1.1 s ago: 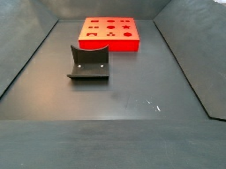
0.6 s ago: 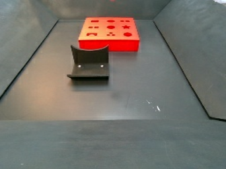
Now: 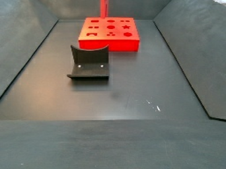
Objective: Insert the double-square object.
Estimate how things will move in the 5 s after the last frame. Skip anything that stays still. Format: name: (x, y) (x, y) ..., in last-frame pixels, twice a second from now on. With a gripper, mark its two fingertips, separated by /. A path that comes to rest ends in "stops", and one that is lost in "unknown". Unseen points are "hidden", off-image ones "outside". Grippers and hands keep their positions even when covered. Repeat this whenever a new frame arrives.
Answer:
red double-square peg: (104, 4) (103, 5) (103, 6) (102, 7) (102, 7) (100, 8) (95, 10) (91, 10) (88, 11) (90, 11) (92, 14)
robot gripper: outside outside (105, 2)/(101, 1) (104, 3)/(101, 1) (103, 3)/(101, 1) (100, 5)/(100, 2) (95, 7)/(95, 4) (90, 7)/(91, 4) (87, 8)/(88, 5) (89, 8)/(90, 6) (91, 10)/(91, 7)

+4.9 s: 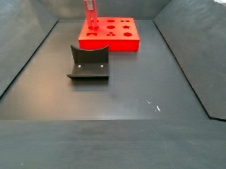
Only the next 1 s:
red double-square peg: (91, 13) (92, 15) (93, 20)
robot gripper: (90, 10)/(91, 7) (91, 11)/(92, 9) (93, 17)/(92, 14)

